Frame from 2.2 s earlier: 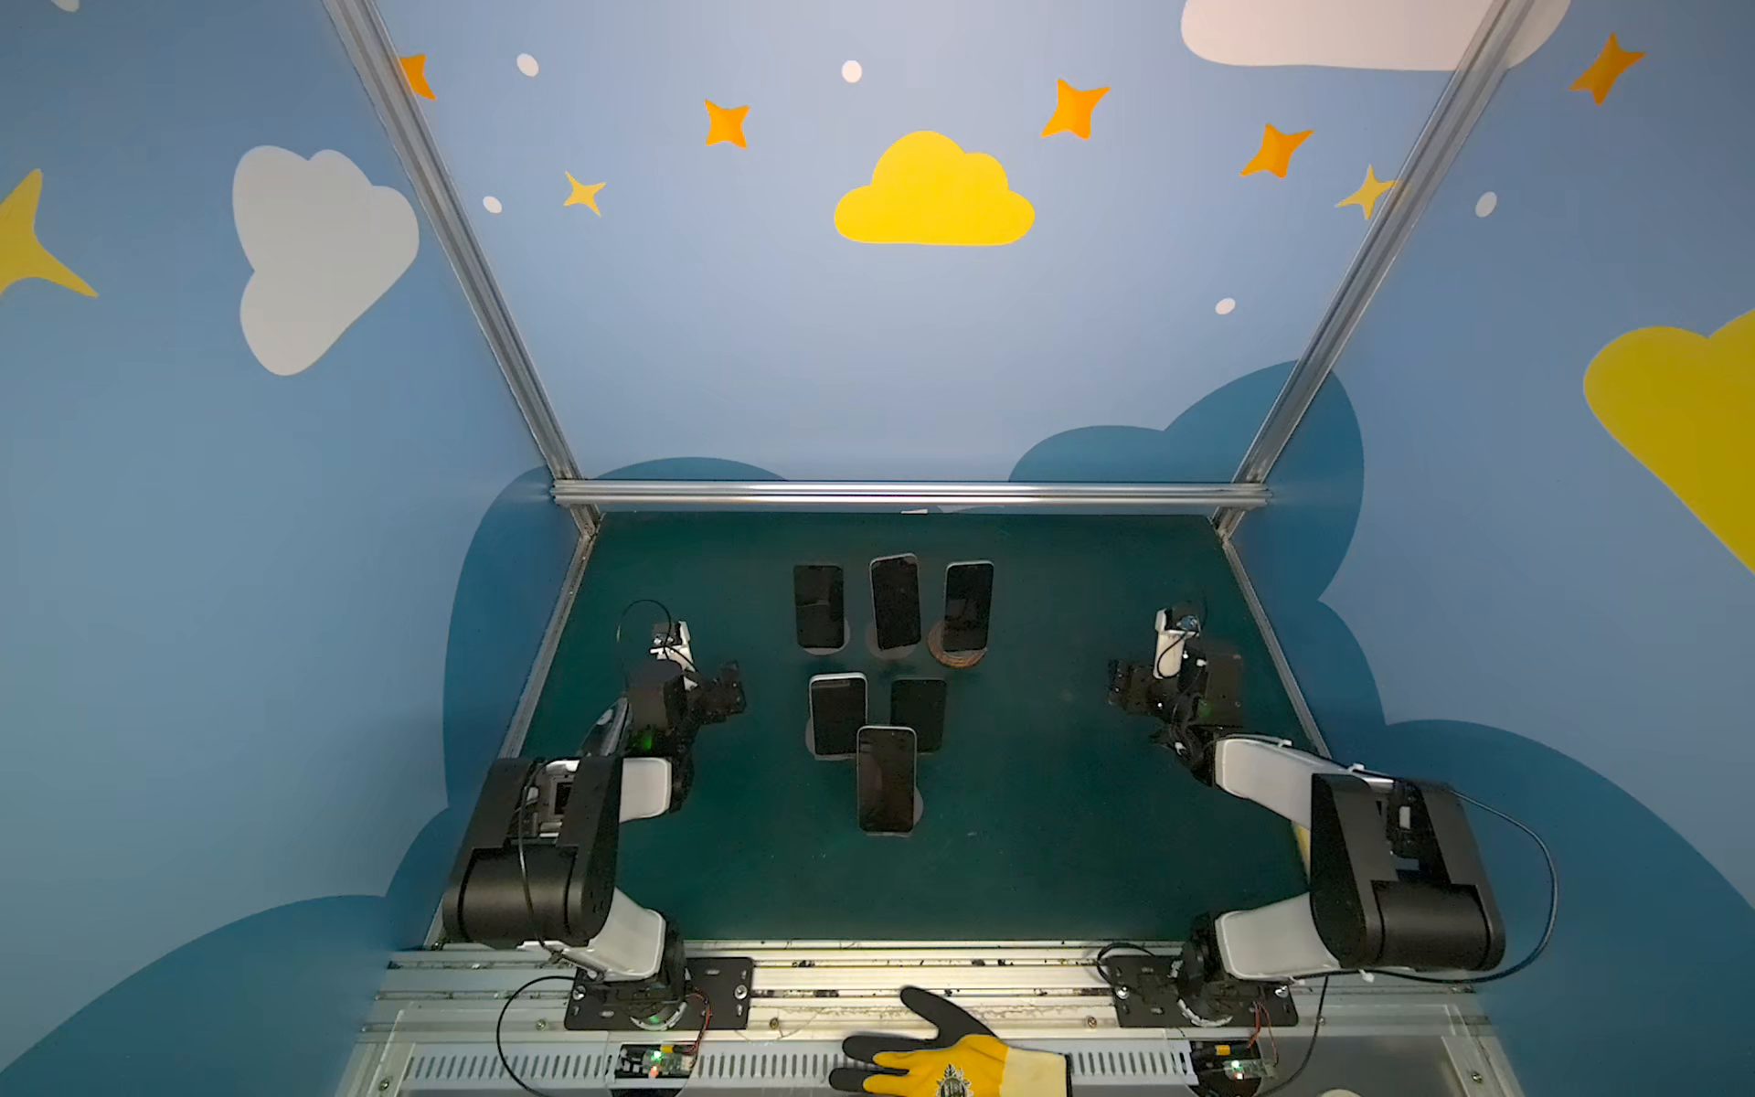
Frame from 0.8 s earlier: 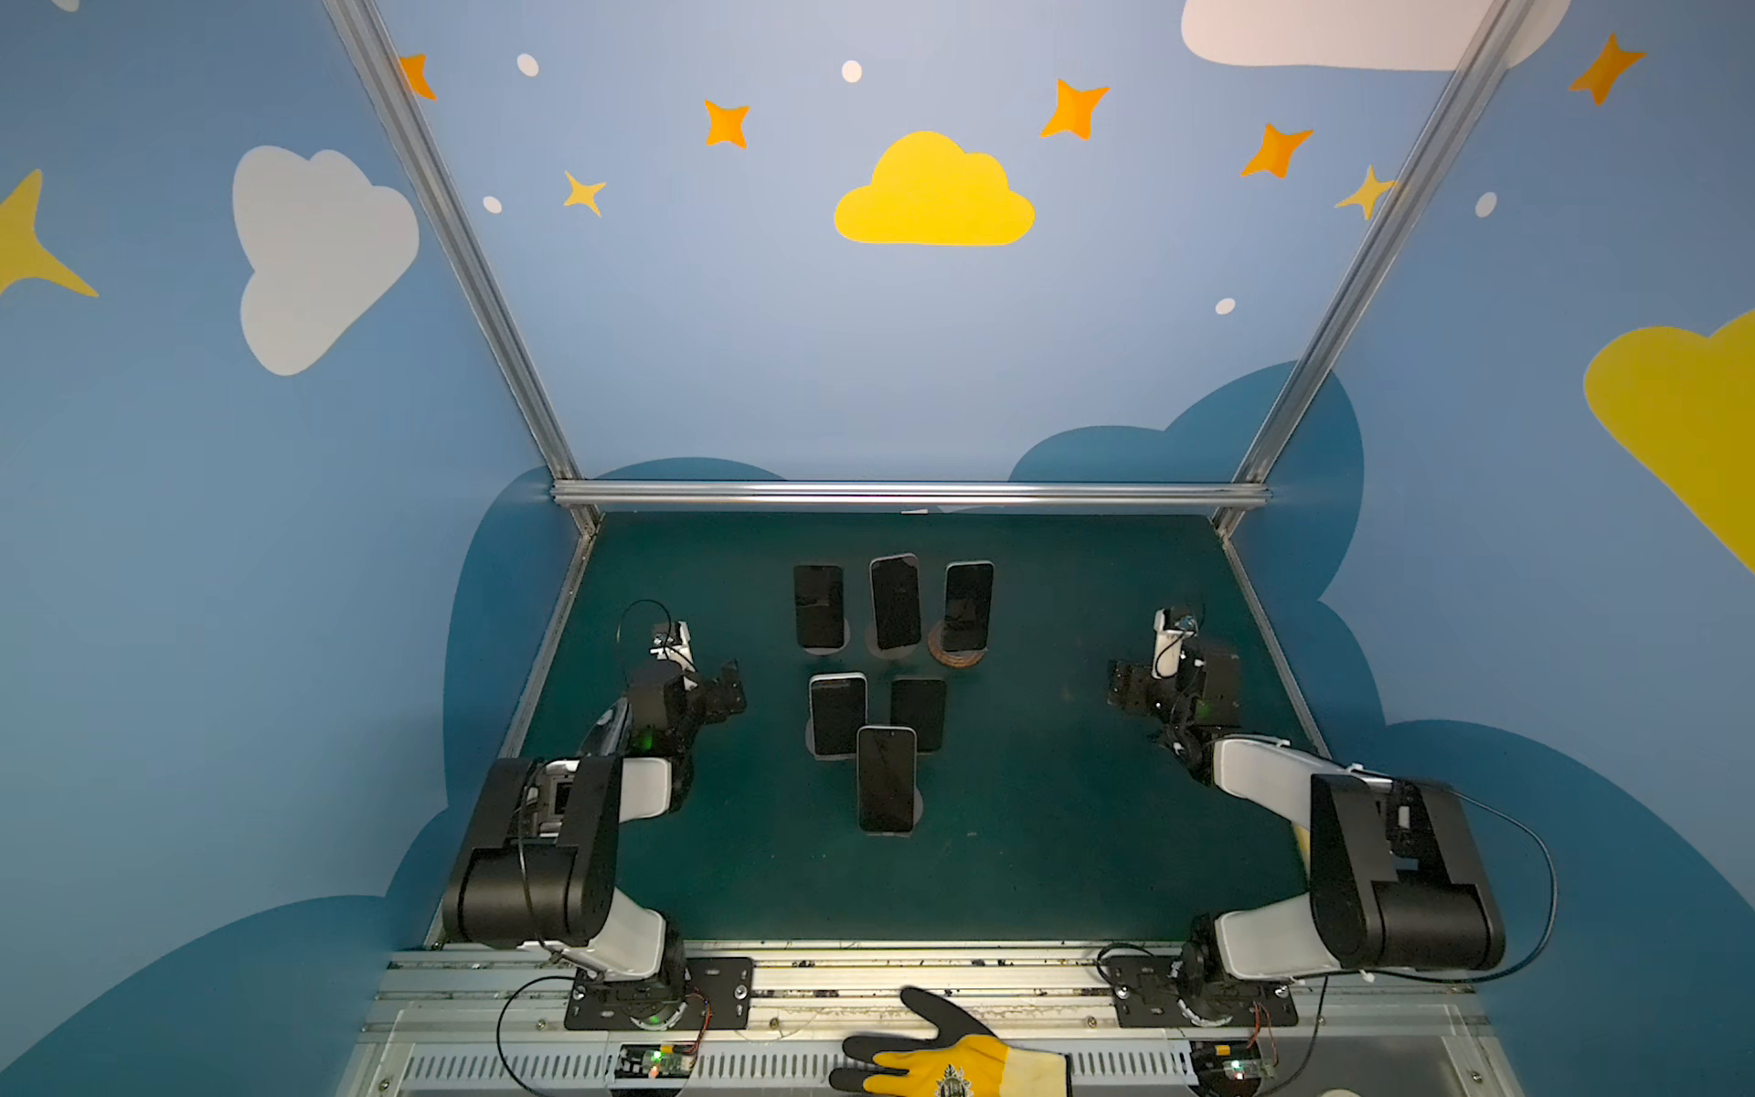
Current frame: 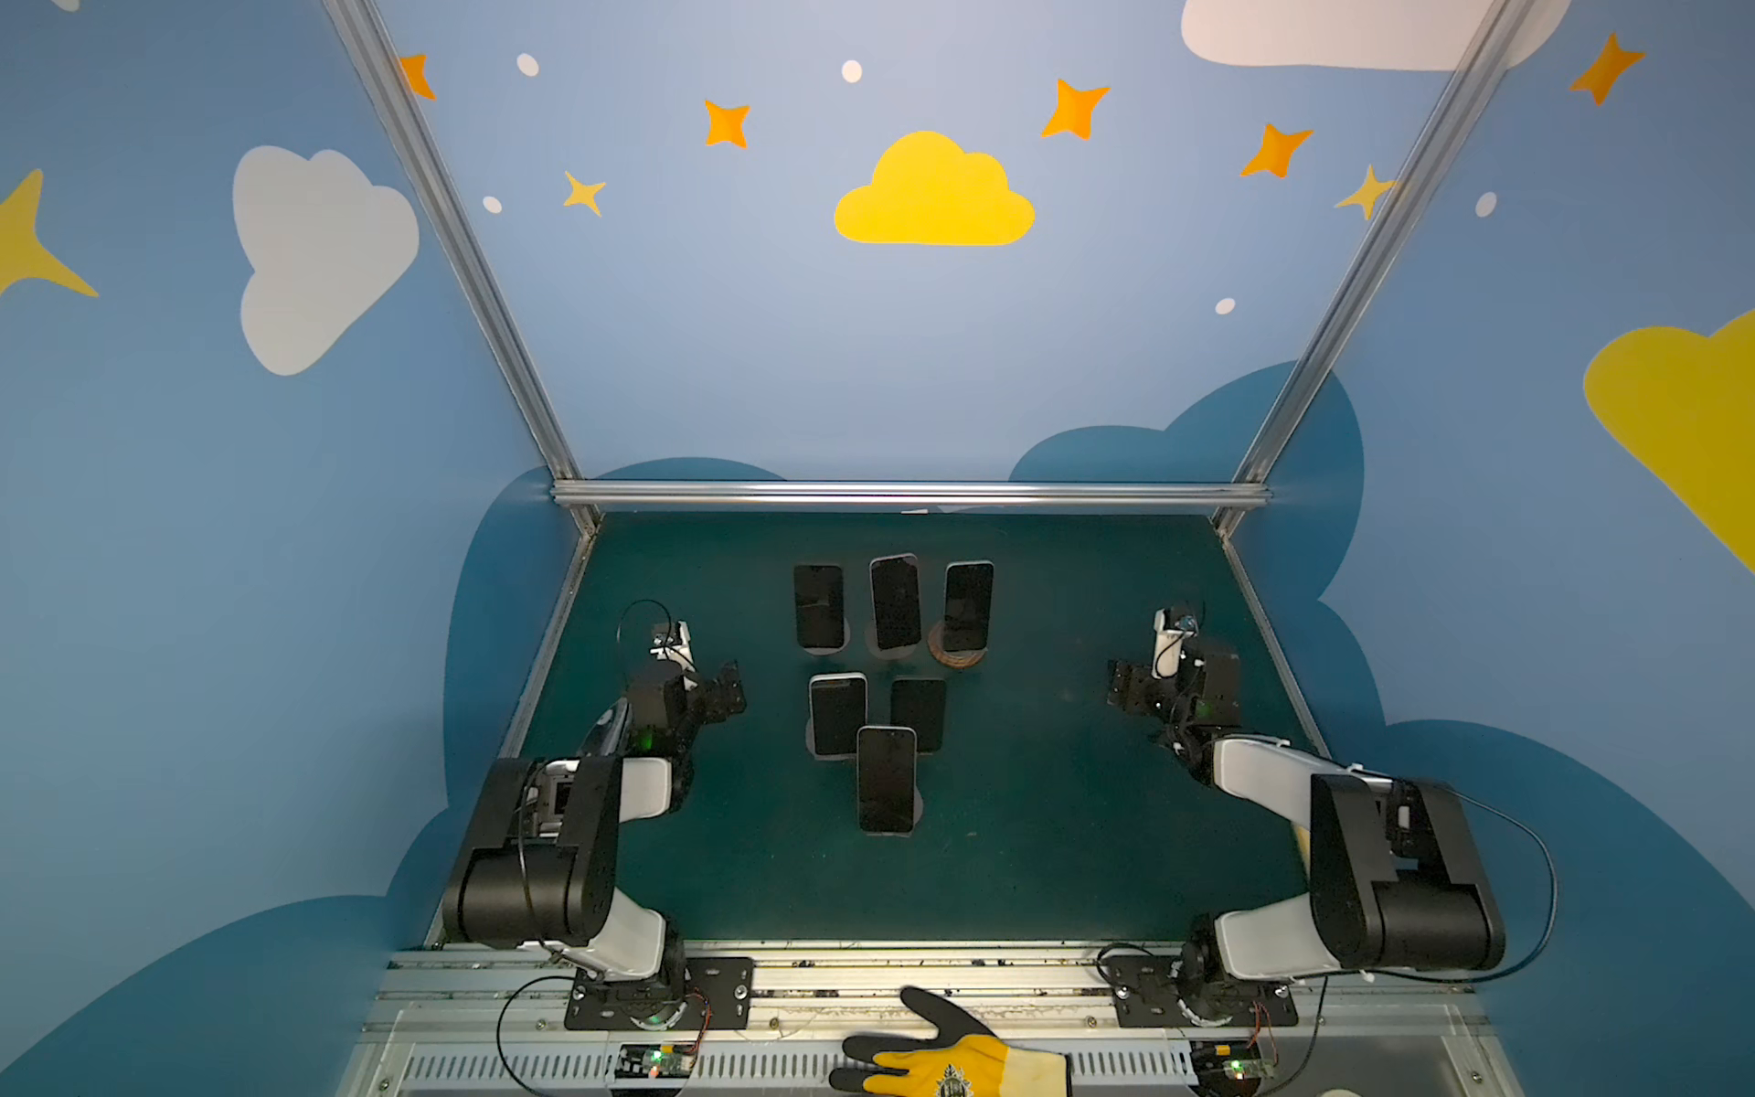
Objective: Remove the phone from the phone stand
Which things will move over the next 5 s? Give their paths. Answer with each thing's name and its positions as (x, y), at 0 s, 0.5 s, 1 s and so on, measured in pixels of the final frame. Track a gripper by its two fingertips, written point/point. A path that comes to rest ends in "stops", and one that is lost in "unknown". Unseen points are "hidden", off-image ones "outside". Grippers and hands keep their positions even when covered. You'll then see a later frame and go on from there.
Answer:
left gripper: (740, 705)/(735, 672) (740, 705)/(735, 672) (740, 705)/(735, 672) (735, 684)/(728, 646) (650, 609)/(611, 562) (700, 609)/(670, 571) (728, 610)/(699, 579) (718, 608)/(687, 578) stops
right gripper: (1111, 699)/(1113, 666) (1111, 699)/(1113, 666) (1111, 699)/(1113, 666) (1111, 685)/(1116, 650) (1171, 620)/(1190, 573) (1084, 728)/(1089, 678) (965, 794)/(975, 745) (868, 789)/(916, 759) (846, 778)/(916, 765) stops

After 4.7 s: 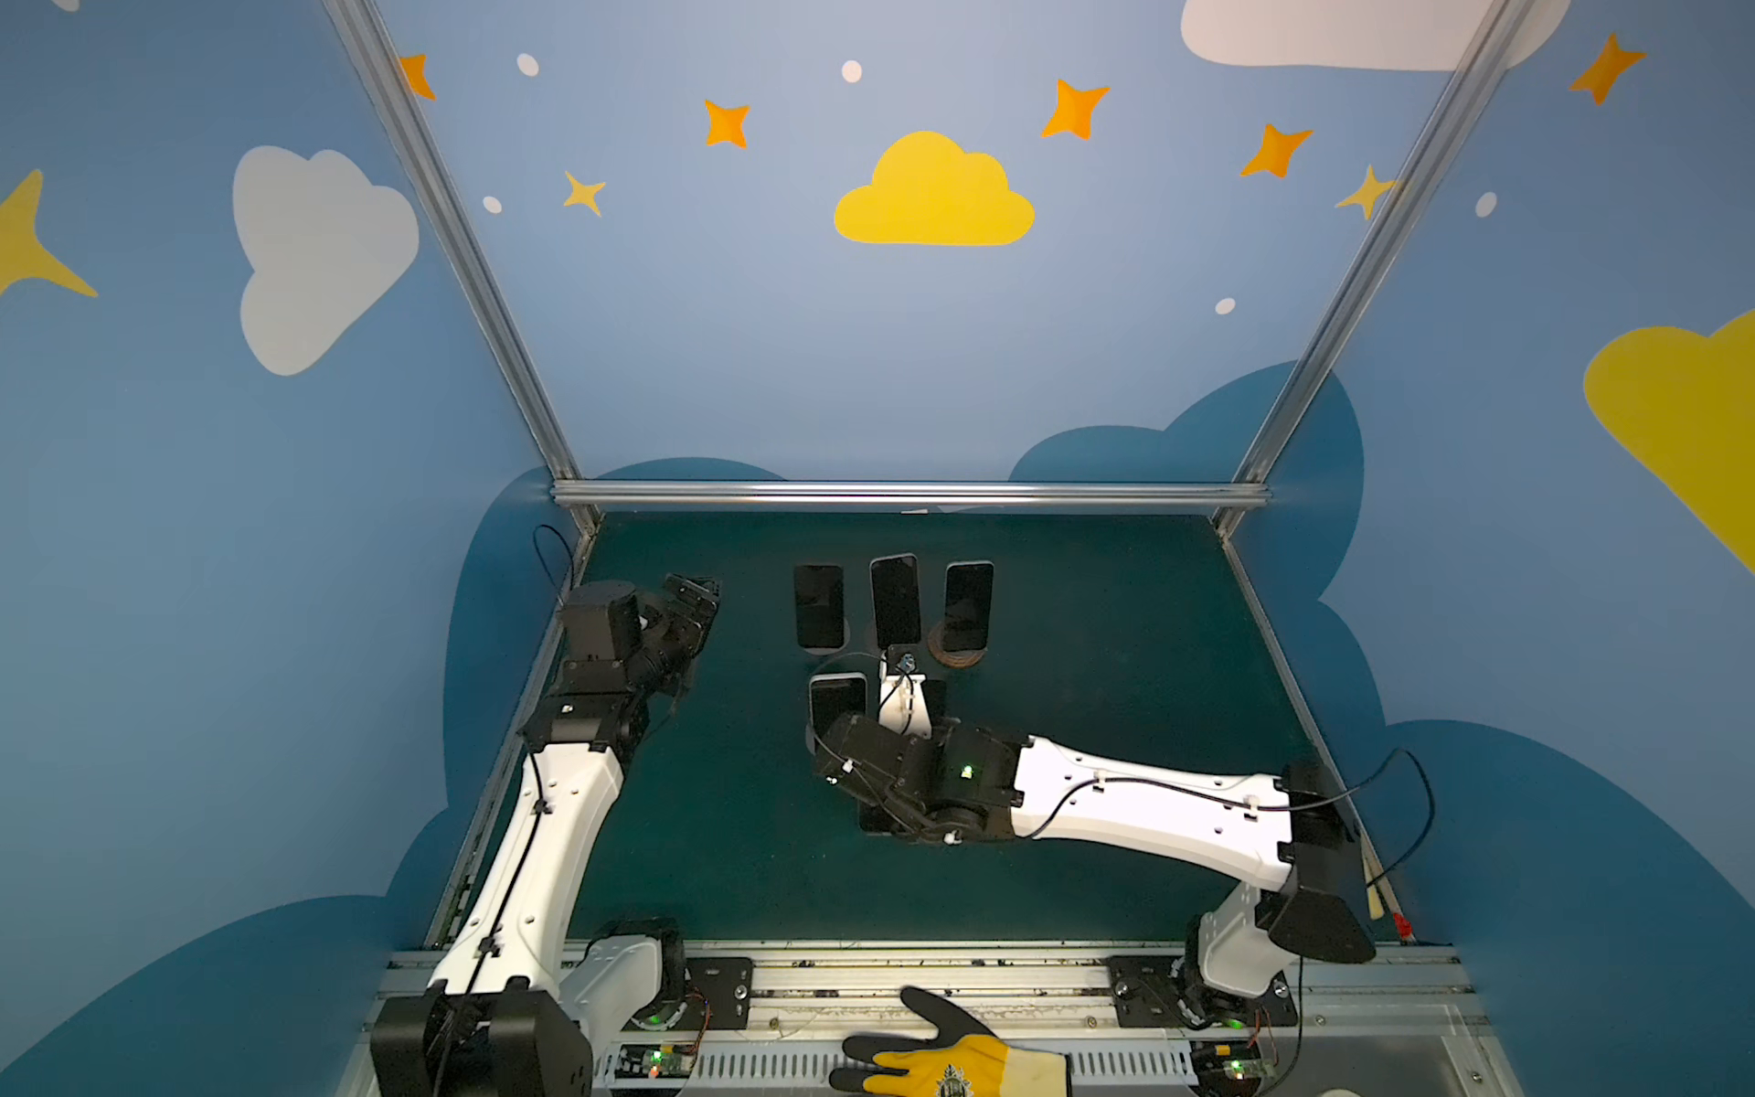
black smartphone: (886, 779) (886, 779) (886, 779) (886, 779) (886, 779) (886, 779) (886, 779) hidden hidden hidden (1026, 768)
left gripper: (713, 606)/(686, 579) (713, 606)/(688, 579) (718, 606)/(694, 579) (718, 606)/(694, 579) (717, 605)/(693, 579) (716, 604)/(692, 579) (717, 602)/(692, 577) (719, 600)/(694, 574) (721, 598)/(697, 570) (735, 596)/(706, 568) (755, 595)/(725, 566)
right gripper: (845, 771)/(919, 765) (845, 773)/(919, 768) (845, 776)/(919, 773) (850, 773)/(919, 773) (852, 775)/(918, 775) (854, 778)/(917, 778) (856, 782)/(917, 782) (857, 788)/(919, 788) (858, 795)/(921, 795) (892, 793)/(955, 793) (976, 775)/(1039, 775)

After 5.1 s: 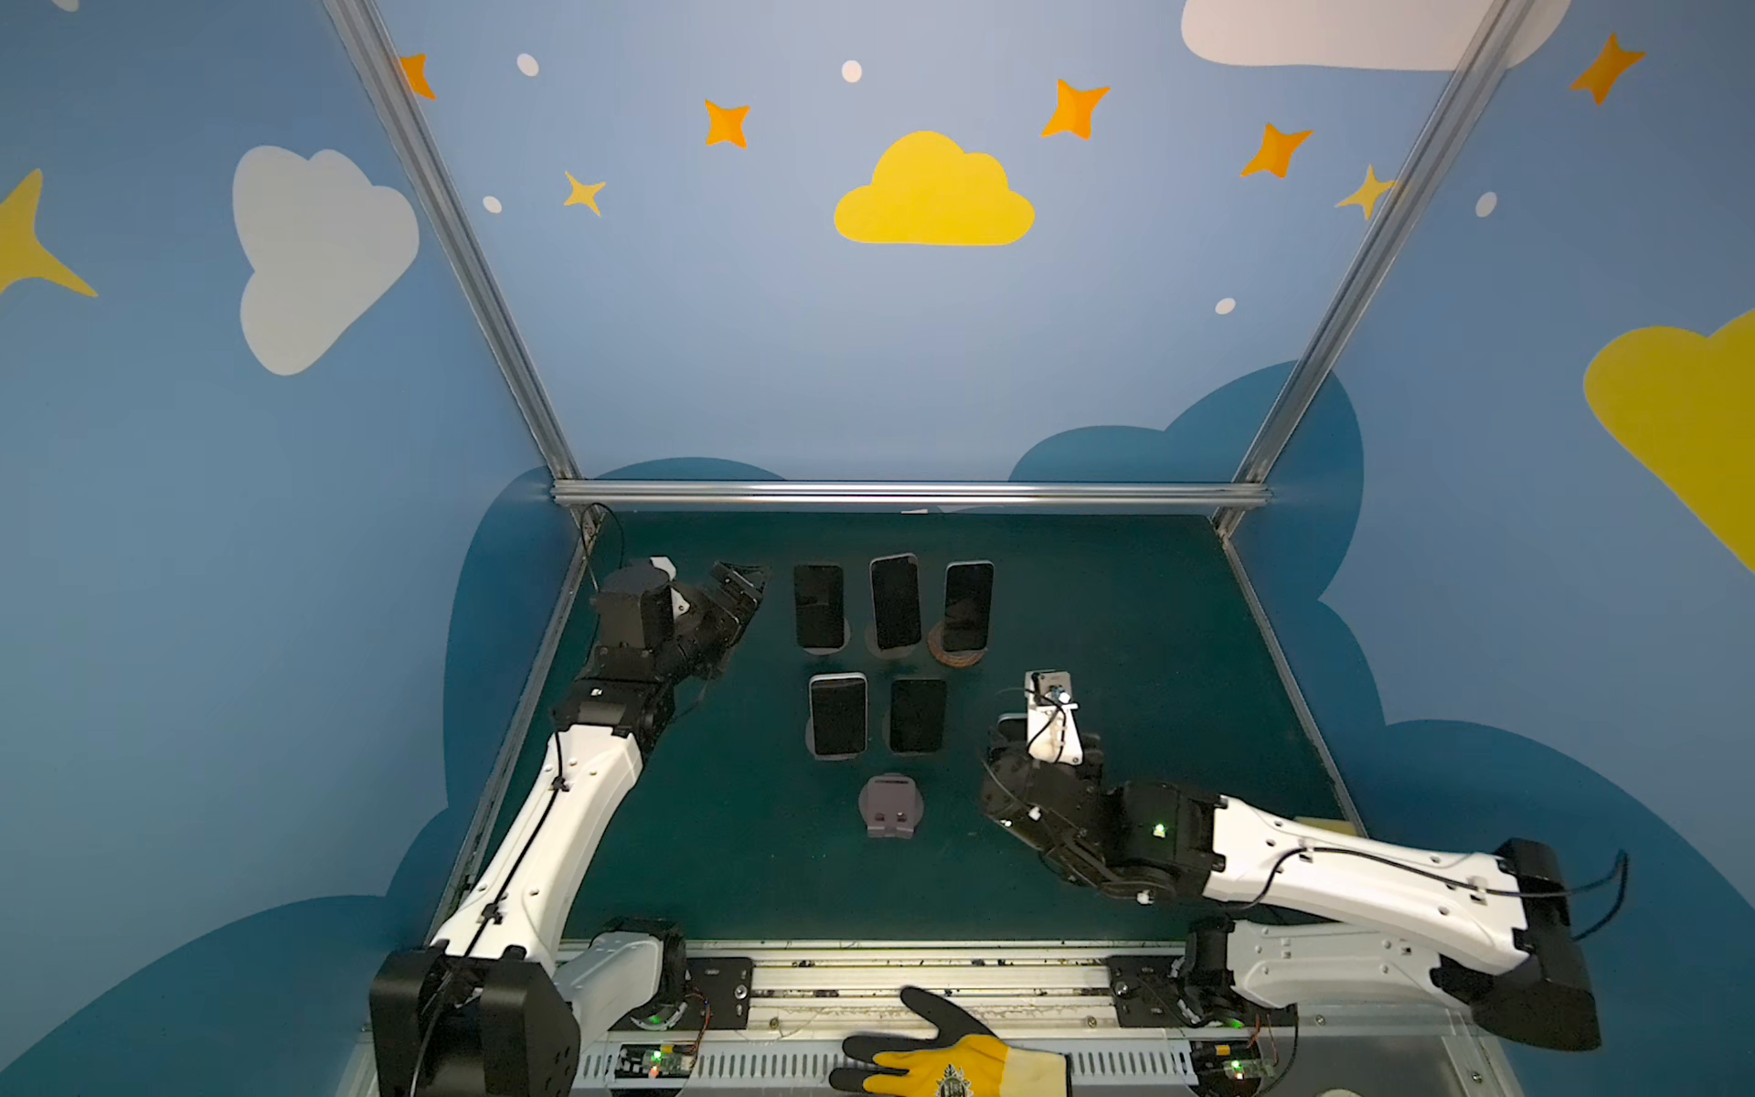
black smartphone: (1026, 768) (1083, 721) (1100, 683) (1099, 642) (1083, 635) (1080, 642) (1076, 653) (1075, 658) (1068, 658) stops
left gripper: (760, 595)/(729, 565) (894, 491)/(853, 469) (899, 568)/(877, 535) (858, 607)/(843, 564) (835, 602)/(819, 556) (837, 607)/(823, 558) stops
right gripper: (995, 771)/(1058, 771) (1056, 721)/(1113, 721) (1072, 680)/(1130, 680) (1074, 631)/(1126, 634) (1059, 613)/(1111, 615) (1056, 613)/(1108, 616) (1051, 619)/(1103, 621) (1048, 620)/(1102, 623) (1041, 620)/(1096, 623) stops

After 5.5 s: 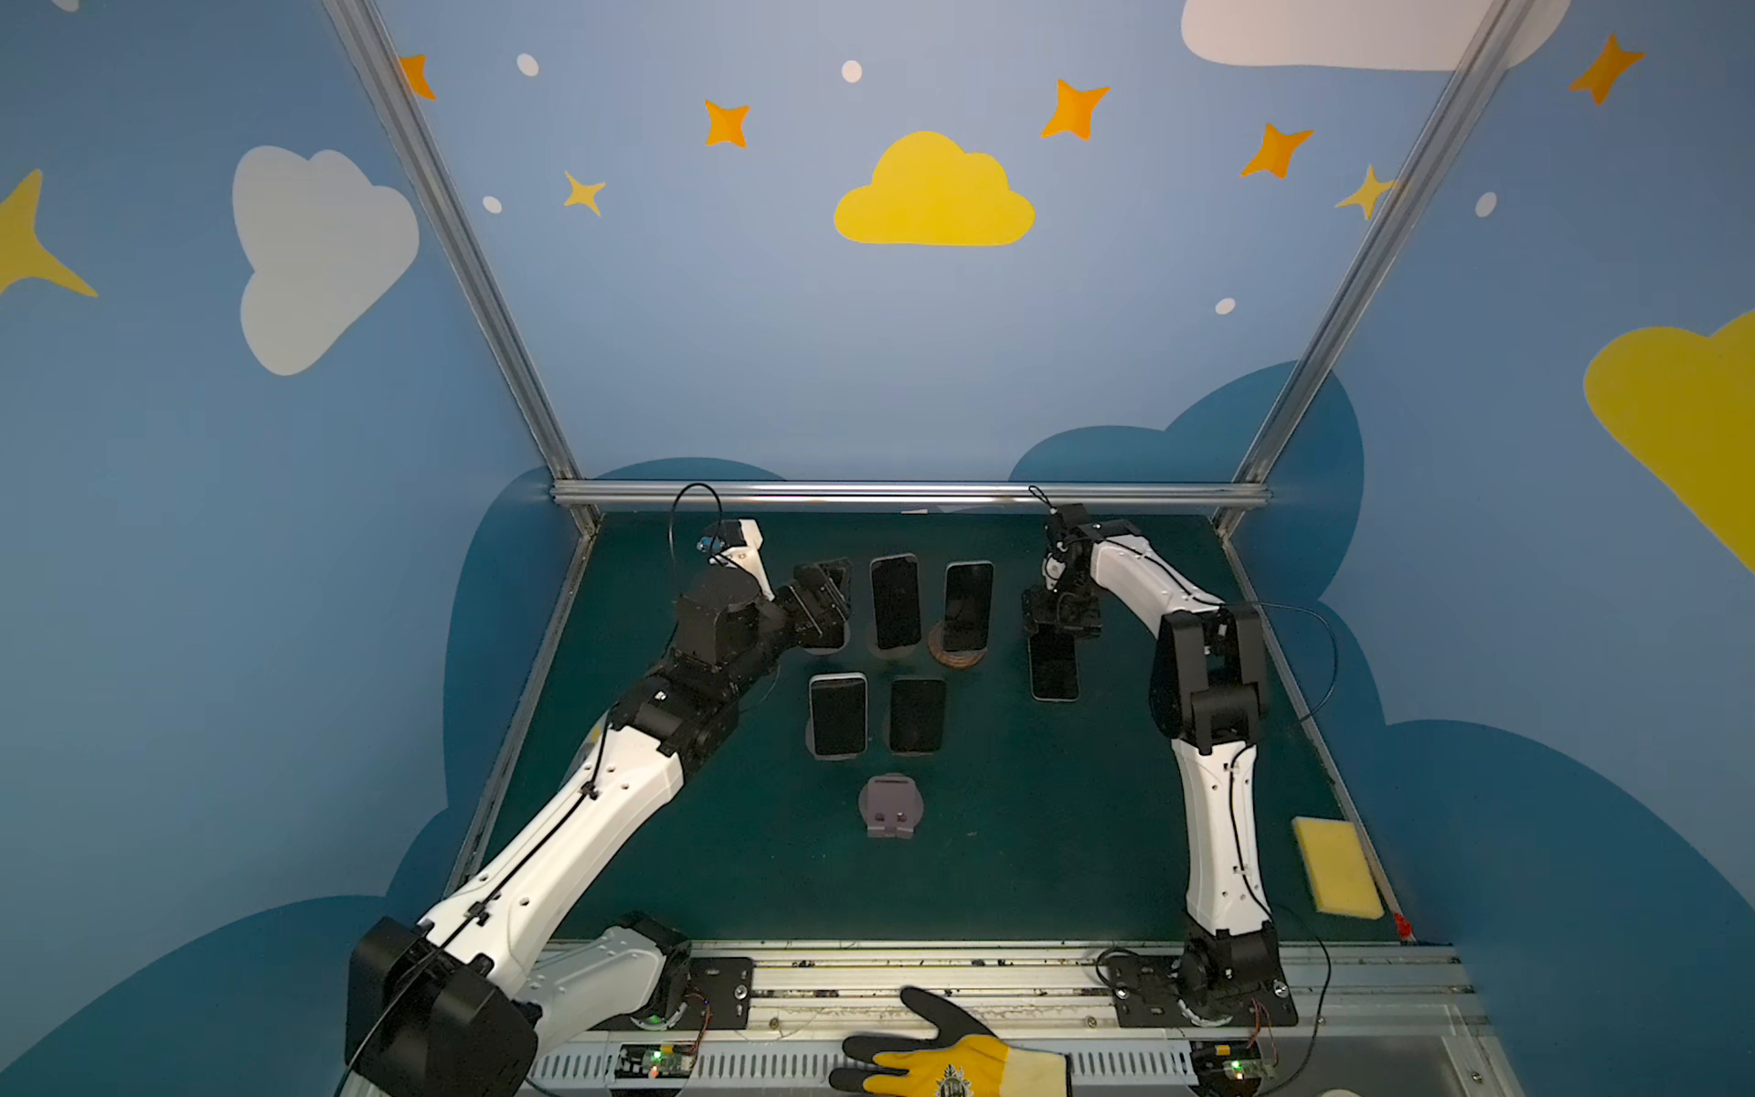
left gripper: (850, 606)/(828, 565) (850, 604)/(828, 565) (839, 600)/(820, 558) (809, 603)/(795, 548) (814, 760)/(814, 702) (913, 820)/(902, 779) (924, 817)/(880, 798) (921, 810)/(875, 800) (913, 804)/(876, 799) (899, 807)/(875, 803) (854, 794)/(829, 788)
right gripper: (1028, 620)/(1080, 623) (1024, 620)/(1084, 623) (1028, 602)/(1083, 608) (1061, 584)/(1091, 592) (1075, 672)/(1080, 631) (1080, 697)/(1089, 655) (1083, 691)/(1091, 650) stops

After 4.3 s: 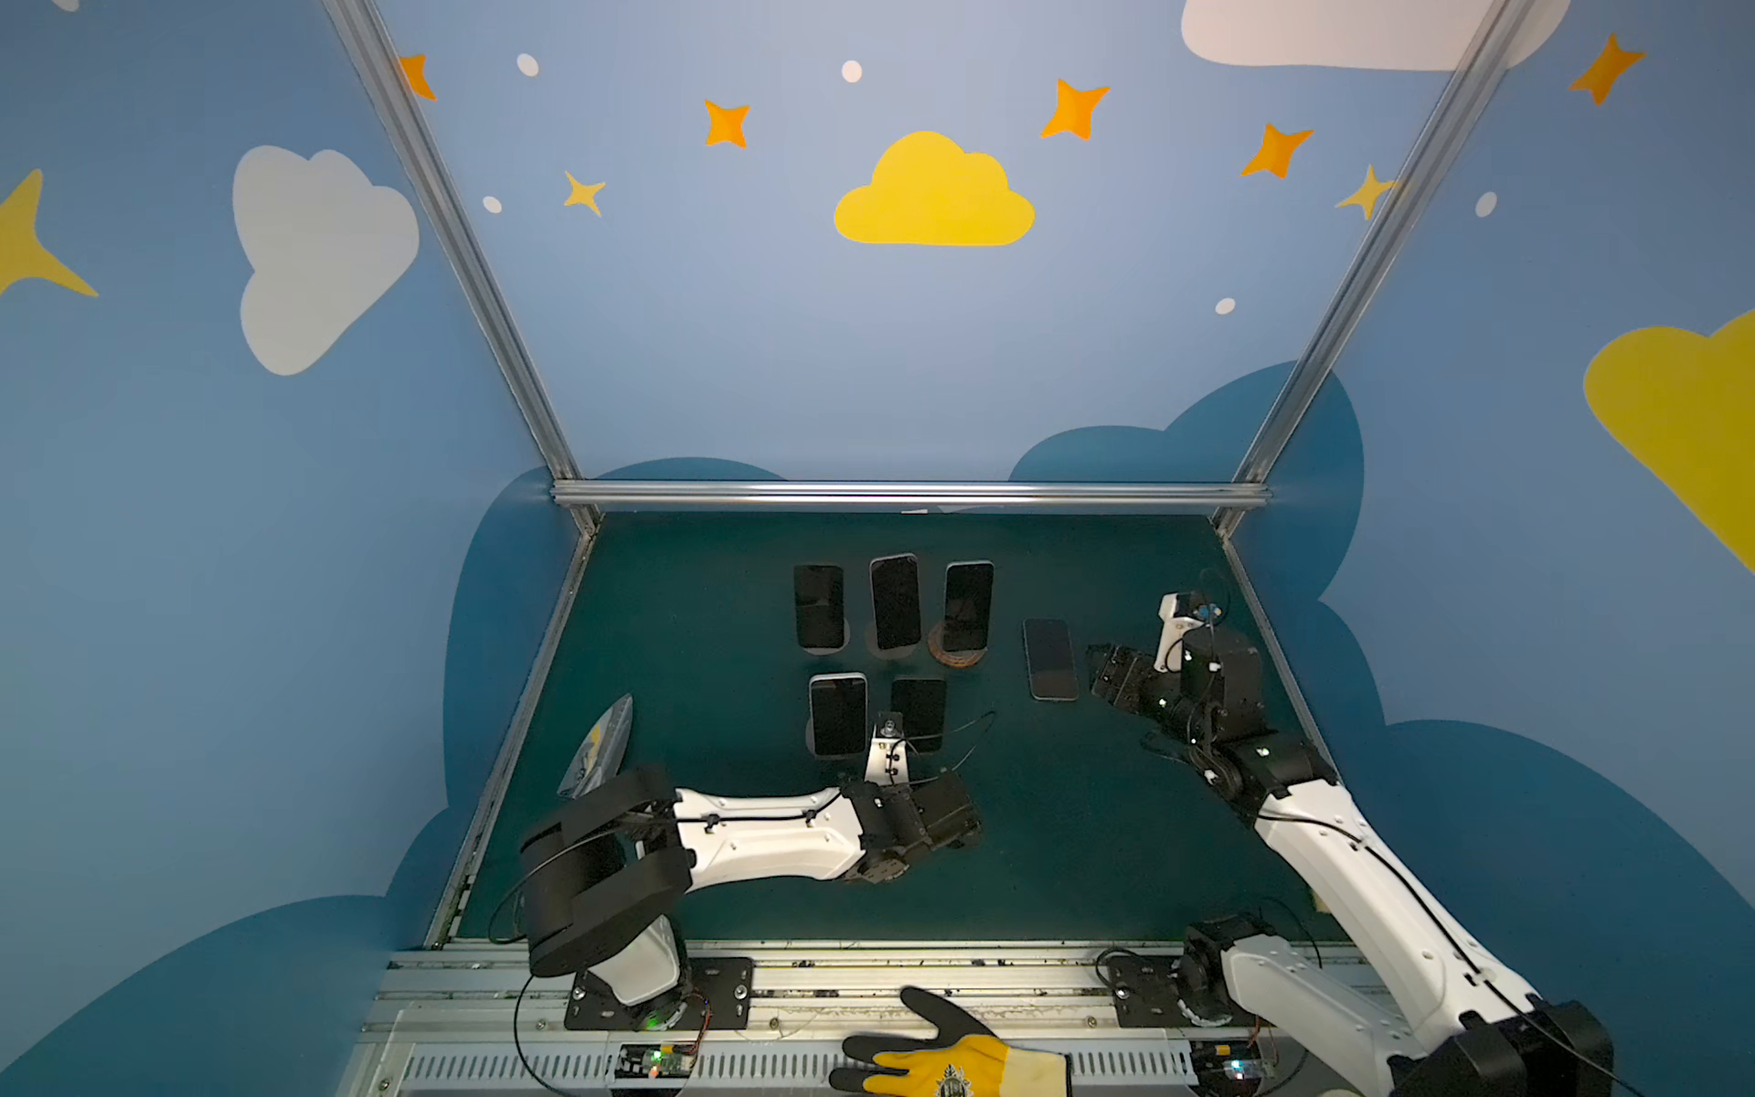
purple-grey phone stand: hidden hidden (779, 735) (728, 655) (698, 614) (683, 615) stops
left gripper: (905, 798)/(880, 795) (891, 820)/(867, 815) (798, 754)/(773, 749) (737, 643)/(714, 641) (706, 591)/(684, 591) (695, 595)/(673, 595) (693, 601)/(671, 601) (702, 599)/(667, 599) (704, 580)/(665, 555) (718, 559)/(683, 522) (765, 563)/(733, 529)
right gripper: (1091, 688)/(1100, 647) (1094, 688)/(1102, 647) (1094, 688)/(1102, 647) (1092, 688)/(1100, 649) (1086, 690)/(1095, 650) (1078, 691)/(1086, 650) (1072, 691)/(1080, 652) (1071, 691)/(1079, 651) (1071, 689)/(1079, 648) (1059, 692)/(1069, 651) (1042, 701)/(1055, 658)

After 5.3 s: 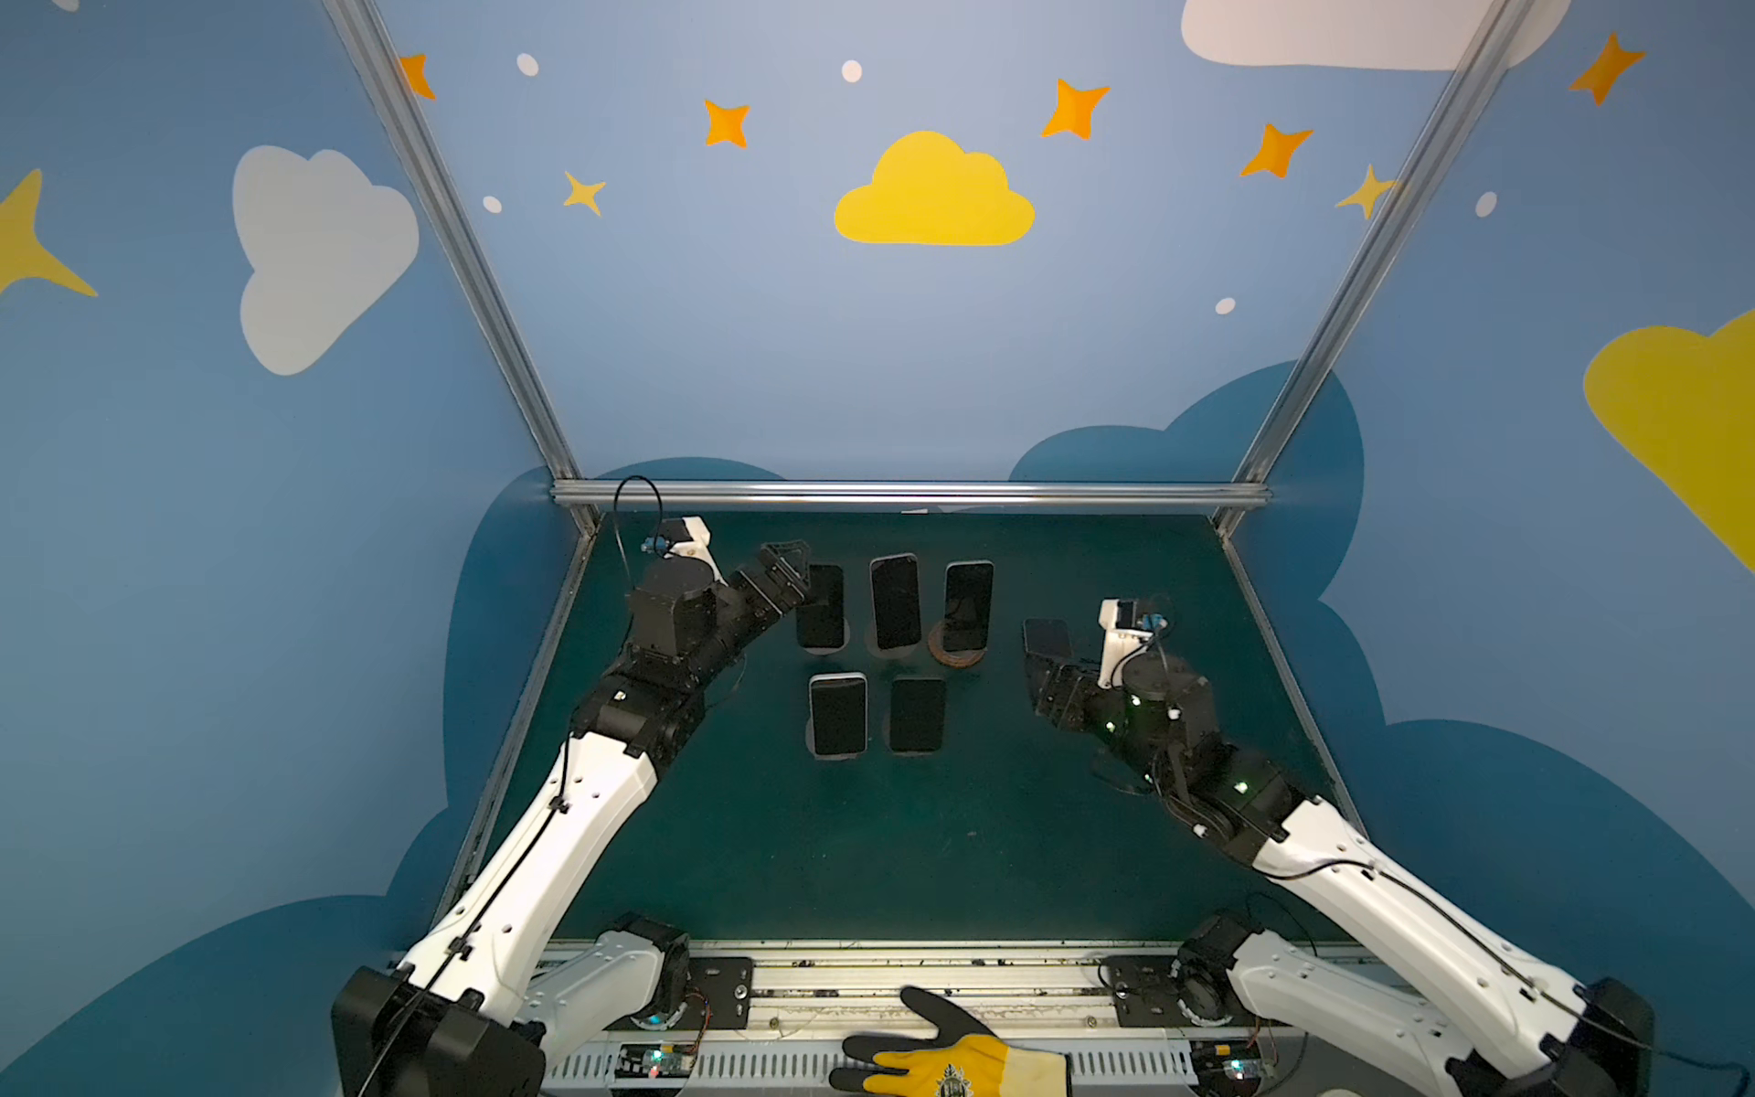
left gripper: (809, 581)/(784, 546) (796, 585)/(768, 550) (783, 587)/(756, 551) stops
right gripper: (1034, 708)/(1045, 661) (951, 728)/(963, 681) (921, 736)/(948, 695) (893, 728)/(945, 705) stops

